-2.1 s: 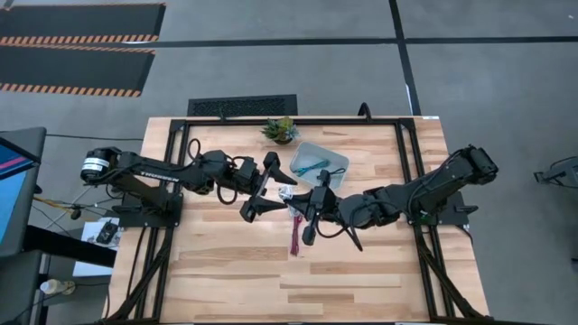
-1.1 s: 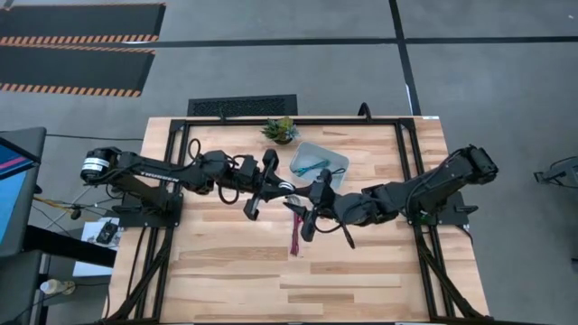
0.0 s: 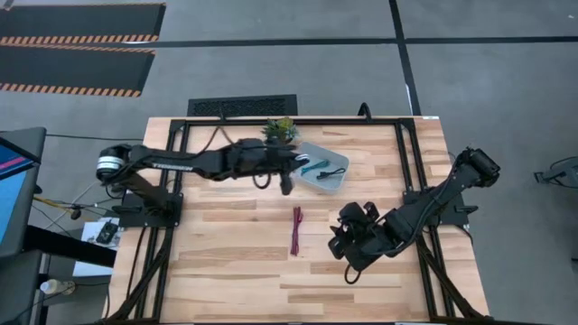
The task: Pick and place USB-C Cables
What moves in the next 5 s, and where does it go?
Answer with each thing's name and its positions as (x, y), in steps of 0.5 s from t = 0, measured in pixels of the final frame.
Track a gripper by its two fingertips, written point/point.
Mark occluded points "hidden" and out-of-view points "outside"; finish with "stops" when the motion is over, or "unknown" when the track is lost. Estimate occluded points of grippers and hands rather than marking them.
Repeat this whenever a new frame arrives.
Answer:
white coiled cable: (302, 165) (309, 163) (314, 162) (316, 163) hidden hidden hidden hidden hidden hidden (303, 165)
robot's left gripper: (308, 157)/(308, 158) (315, 157)/(315, 157) (320, 152)/(320, 152) (315, 144)/(315, 145) (316, 147)/(317, 147) (317, 144)/(317, 144) (322, 157)/(322, 157) (315, 163)/(315, 163) (315, 164)/(315, 165) (315, 163)/(316, 168) (315, 158)/(318, 170)

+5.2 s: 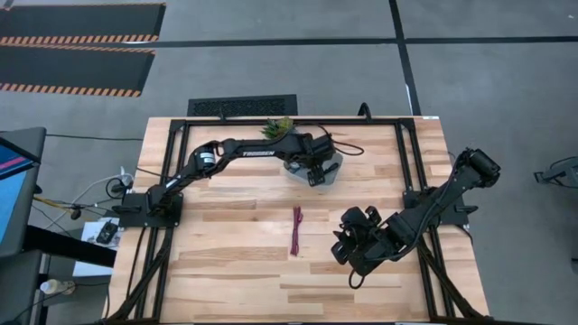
magenta coiled cable: (296, 231) (296, 231) (296, 231) (296, 231) (296, 231) (296, 231) (295, 231) (289, 226) (281, 204) (330, 161) (352, 174)
robot's left gripper: (315, 157)/(319, 170) (323, 156)/(326, 171) (283, 142)/(285, 161) (221, 123)/(228, 143) (211, 128)/(219, 147) (212, 127)/(221, 146) (210, 124)/(219, 143) (210, 123)/(219, 142) (209, 117)/(219, 136) (221, 114)/(230, 135) (261, 153)/(265, 174)
robot's right gripper: (333, 232)/(339, 225) (332, 239)/(338, 232) (306, 241)/(308, 231) (289, 236)/(285, 219) (302, 243)/(292, 231) (301, 237)/(289, 227) (302, 231)/(294, 224) (297, 228)/(297, 228) (281, 209)/(280, 209) (329, 157)/(329, 157) (360, 177)/(360, 176)

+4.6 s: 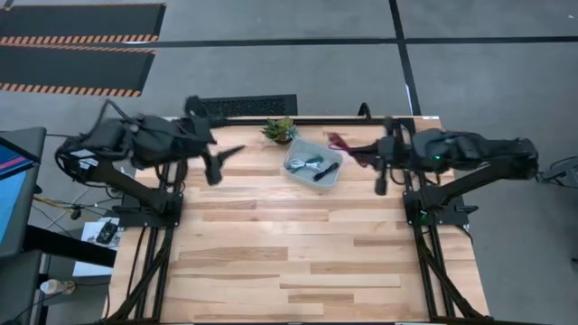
magenta coiled cable: (348, 150) (354, 182) (339, 185) (324, 185) (310, 185) (298, 190) (298, 189) (298, 187) (297, 184) (298, 180) (301, 169)
robot's left gripper: (236, 122)/(243, 144) (264, 161)/(266, 181) (279, 177)/(276, 196) (296, 178)/(291, 195) (301, 171)/(297, 187) (304, 178)/(298, 193) (302, 184)/(301, 187) (303, 182)/(303, 182) (303, 179)/(303, 179) (298, 176)/(298, 176) (304, 163)/(304, 163)
robot's right gripper: (346, 155)/(346, 154) (358, 185)/(359, 184) (339, 190)/(340, 189) (320, 186)/(321, 185) (309, 188)/(309, 187) (297, 193)/(298, 192) (297, 193)/(297, 191) (298, 186)/(299, 183) (297, 191)/(300, 180) (314, 186)/(317, 174) (338, 182)/(342, 170)

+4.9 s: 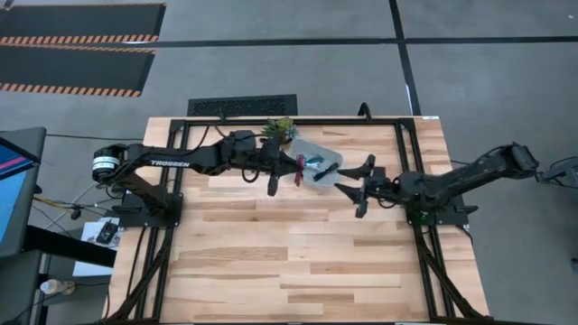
magenta coiled cable: (300, 171) (306, 161) (317, 159) hidden hidden hidden hidden hidden hidden (304, 179) (303, 179)
robot's left gripper: (303, 167)/(303, 167) (310, 157)/(310, 157) (323, 156)/(323, 156) (322, 160)/(322, 160) (315, 161)/(315, 161) (313, 168)/(313, 168) (311, 172)/(311, 172) (310, 173)/(310, 173) (310, 171)/(310, 177) (310, 166)/(311, 180) (316, 153)/(318, 170)
robot's right gripper: (332, 184)/(335, 171) (351, 186)/(354, 174) (353, 192)/(355, 180) stops

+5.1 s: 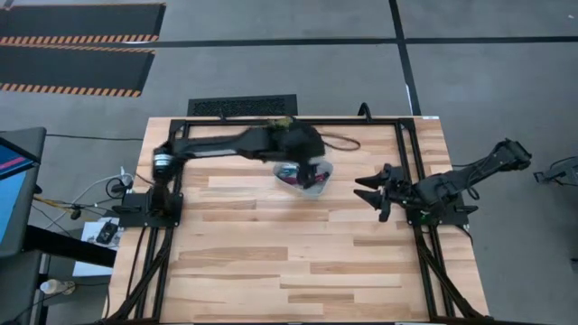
robot's left gripper: (316, 146)/(318, 164) (248, 118)/(255, 137) (232, 155)/(236, 171) (236, 169)/(239, 184) (237, 175)/(238, 191) (236, 174)/(238, 189) (232, 180)/(235, 195) (225, 186)/(228, 201) stops
robot's right gripper: (353, 191)/(355, 181) (355, 185)/(356, 175) (372, 159)/(375, 147) (364, 157)/(369, 148) (357, 168)/(361, 160) (355, 174)/(360, 166) stops

